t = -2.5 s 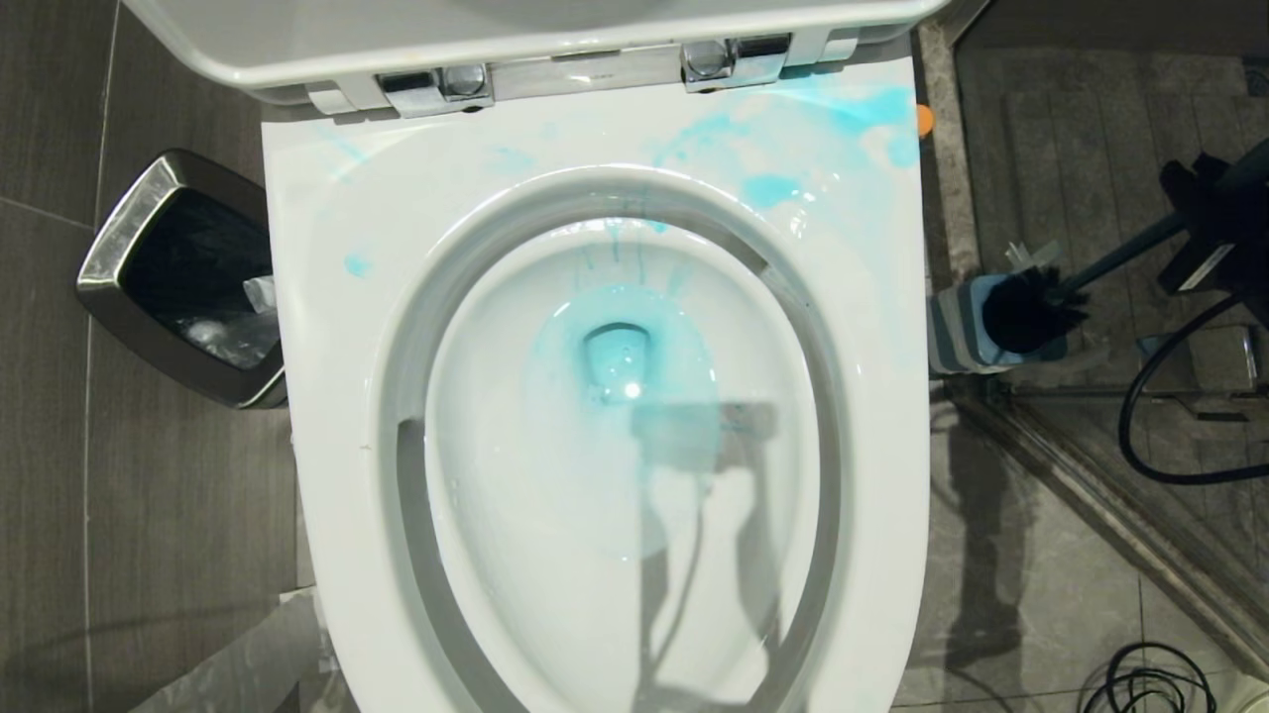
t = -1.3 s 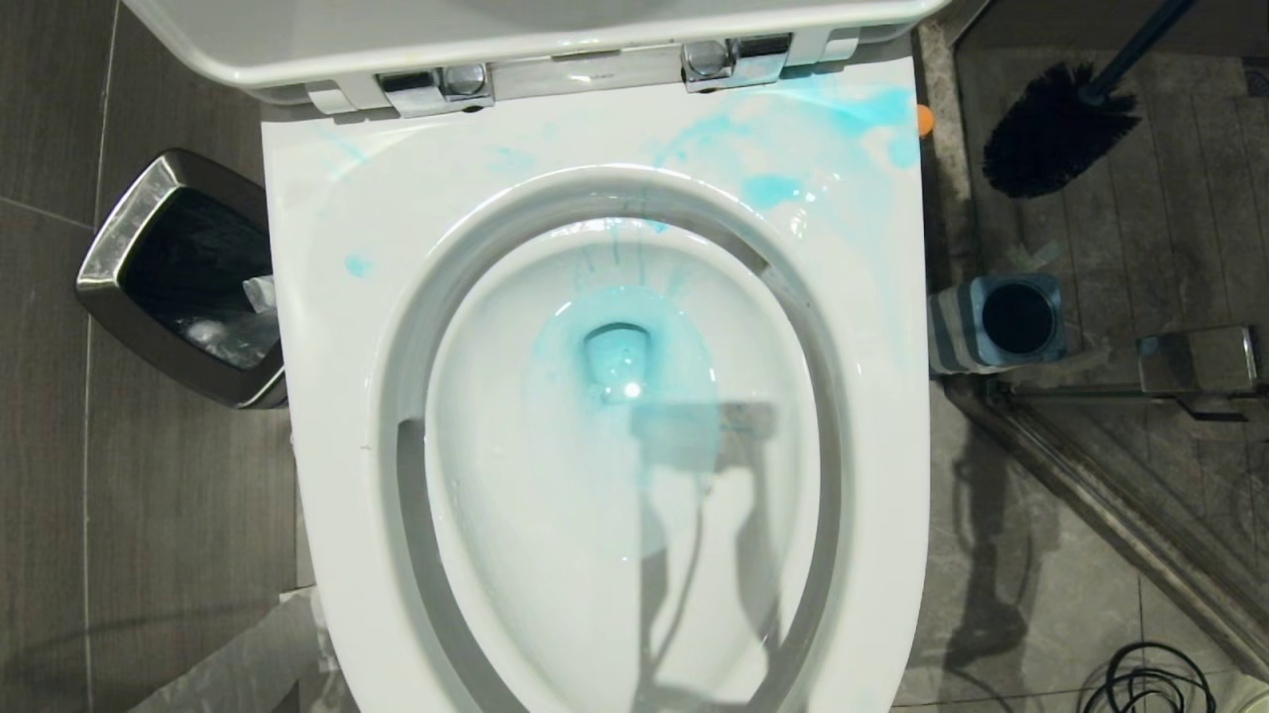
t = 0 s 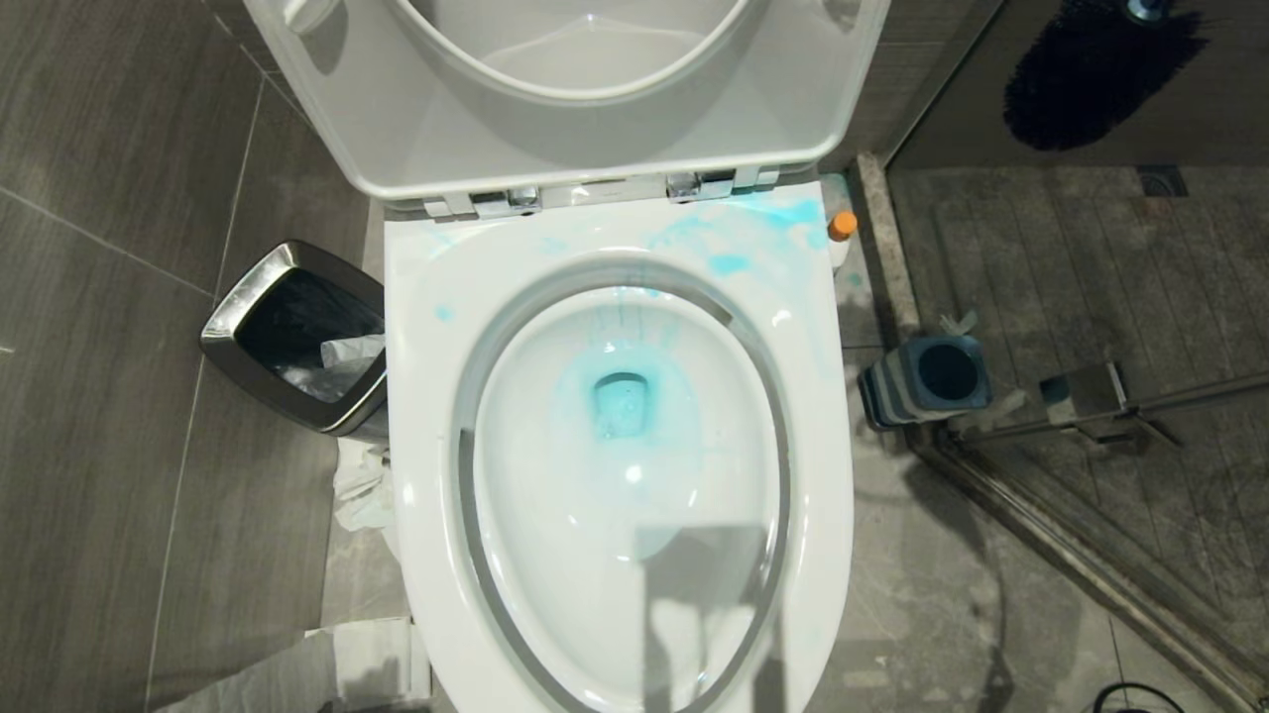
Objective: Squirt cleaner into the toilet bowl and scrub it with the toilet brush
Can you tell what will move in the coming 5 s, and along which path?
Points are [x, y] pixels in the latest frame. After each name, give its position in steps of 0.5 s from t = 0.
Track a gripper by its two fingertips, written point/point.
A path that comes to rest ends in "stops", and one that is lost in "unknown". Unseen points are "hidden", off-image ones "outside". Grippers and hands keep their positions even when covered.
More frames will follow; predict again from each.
toilet brush with blue handle: [1110, 51] [953, 118] [795, 184] [678, 239] [640, 273] [621, 325] [612, 316] [601, 323] [585, 360] [599, 361] [615, 303]
robot's right gripper: outside outside outside [650, 102]/[678, 101] [630, 219]/[651, 218] [602, 295]/[618, 293] [595, 275]/[612, 273] [573, 252]/[592, 247] [558, 318]/[574, 312] [583, 346]/[599, 339] [611, 248]/[630, 243]

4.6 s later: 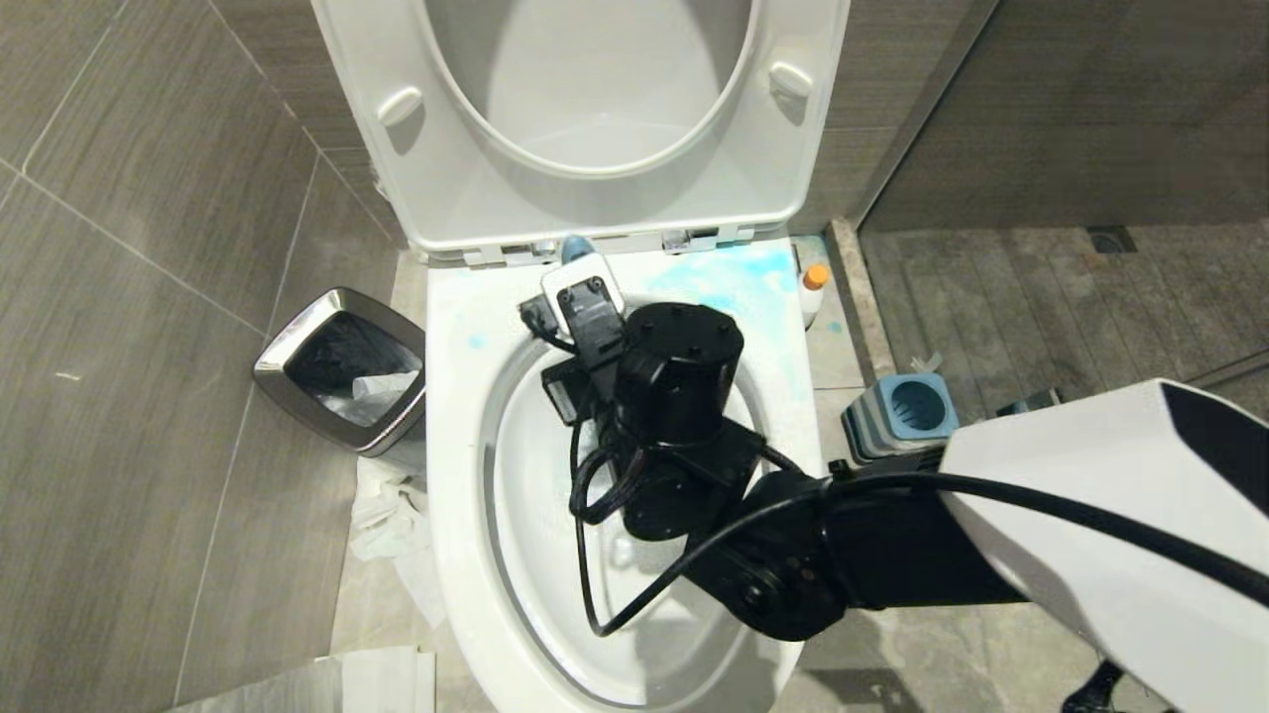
toilet brush with blue handle: [603, 360] [618, 289] [565, 285] [522, 370] [611, 421] [704, 381] [684, 309] [591, 321] [558, 437] [656, 401] [705, 299]
robot's right gripper: [590, 326]/[606, 319] [612, 233]/[630, 228] [544, 237]/[563, 232] [492, 327]/[512, 319] [568, 402]/[589, 391] [702, 364]/[722, 355] [677, 252]/[696, 246] [583, 260]/[601, 255] [501, 386]/[519, 378] [676, 406]/[693, 396] [699, 260]/[717, 255]

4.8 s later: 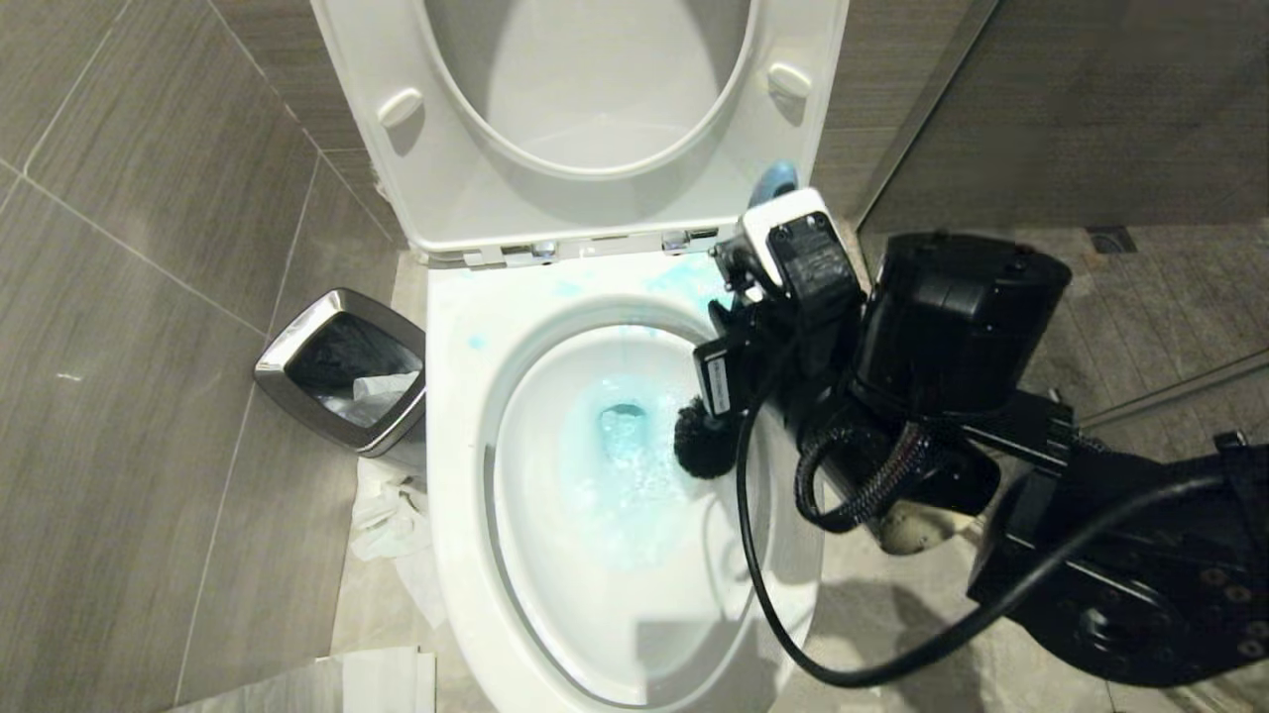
toilet brush with blue handle: [736, 341] [666, 265] [627, 305] [595, 344] [599, 374] [615, 359] [618, 373] [617, 393] [630, 356] [650, 290] [668, 235]
robot's right gripper: [722, 312]/[740, 305] [627, 224]/[644, 220] [560, 281]/[577, 276] [572, 307]/[587, 302] [585, 362]/[598, 357] [599, 321]/[613, 317] [611, 368]/[624, 363] [608, 397]/[620, 393] [612, 354]/[624, 349] [615, 294]/[630, 290] [643, 222]/[661, 218]

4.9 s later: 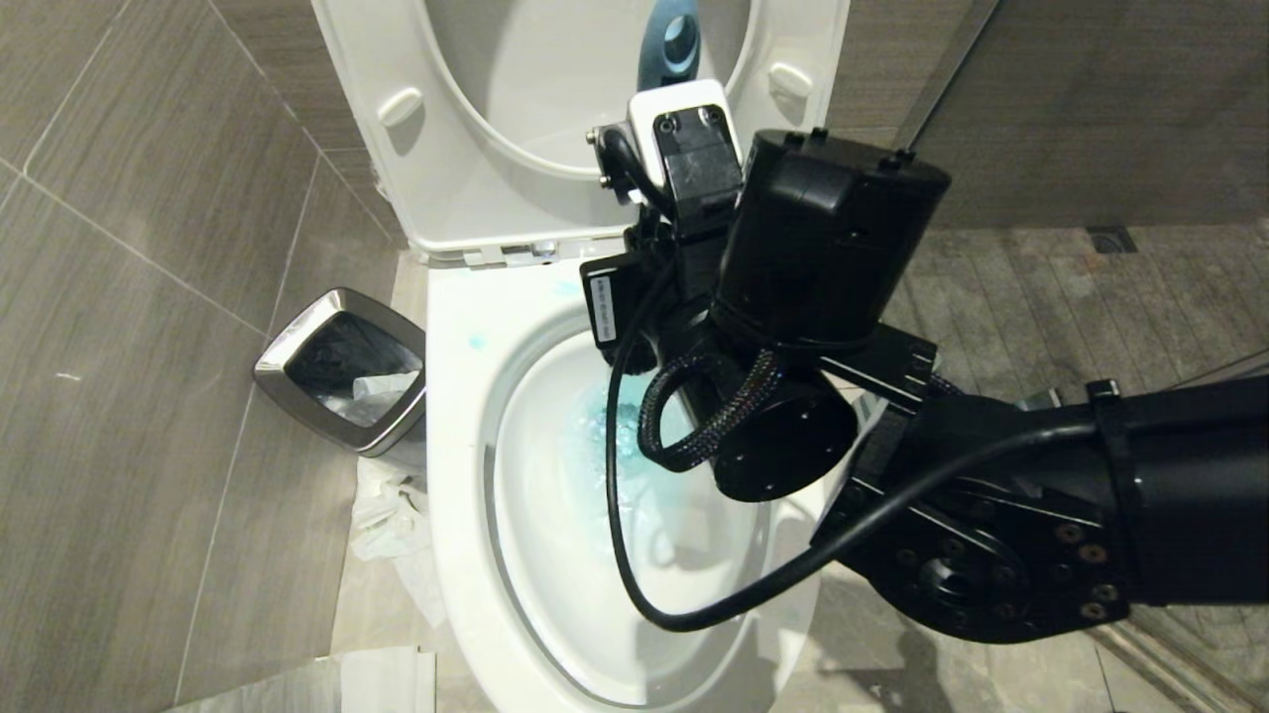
toilet brush with blue handle: [664, 242] [680, 217] [695, 192] [721, 169] [887, 182] [996, 212] [1016, 259] [997, 296] [985, 318] [976, 335] [973, 348]
robot's right gripper: [637, 238]/[654, 235] [656, 189]/[676, 186] [666, 166]/[687, 163] [717, 134]/[739, 130] [943, 83]/[967, 78] [1001, 206]/[1018, 204] [1015, 275]/[1029, 274] [988, 297]/[1001, 296] [982, 317]/[994, 316] [974, 333]/[985, 333] [959, 367]/[969, 366]

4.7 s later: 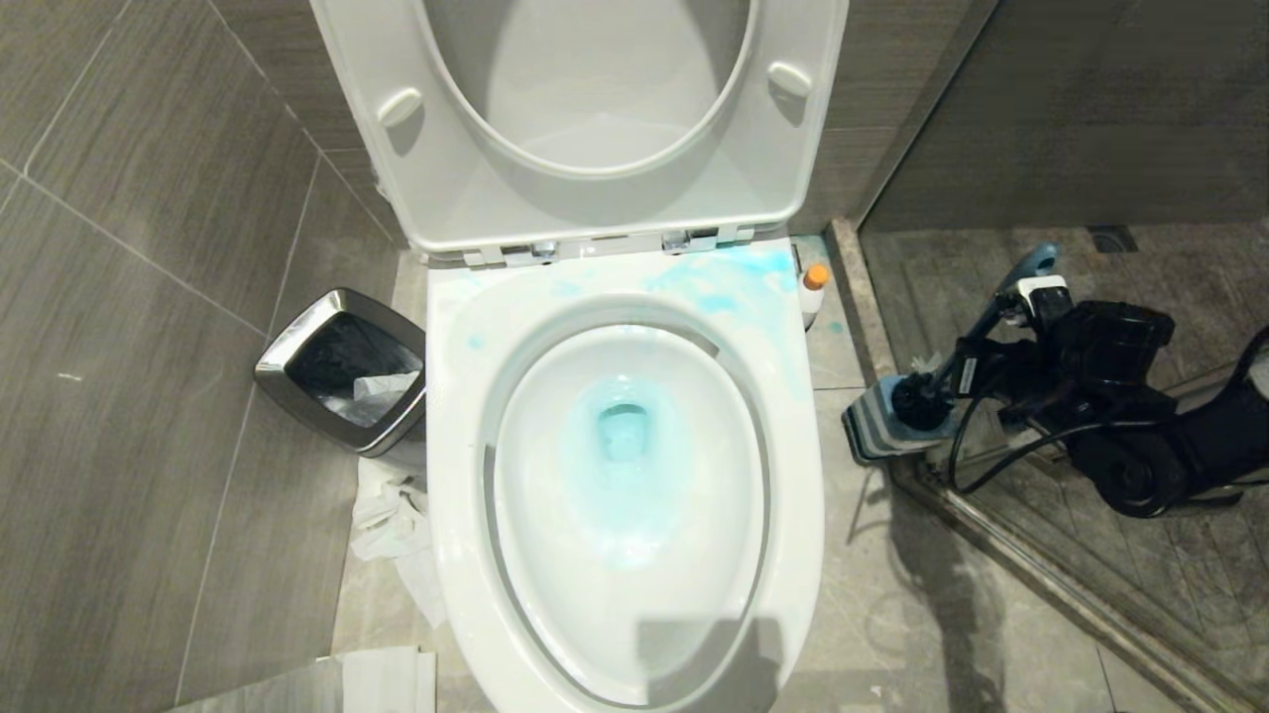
toilet brush with blue handle: [972, 343] [974, 353] [976, 363] stops
robot's right gripper: [966, 346]/[977, 345] [960, 400]/[962, 400] [958, 447]/[1009, 442] [1016, 408]/[1065, 400] outside outside outside outside stops

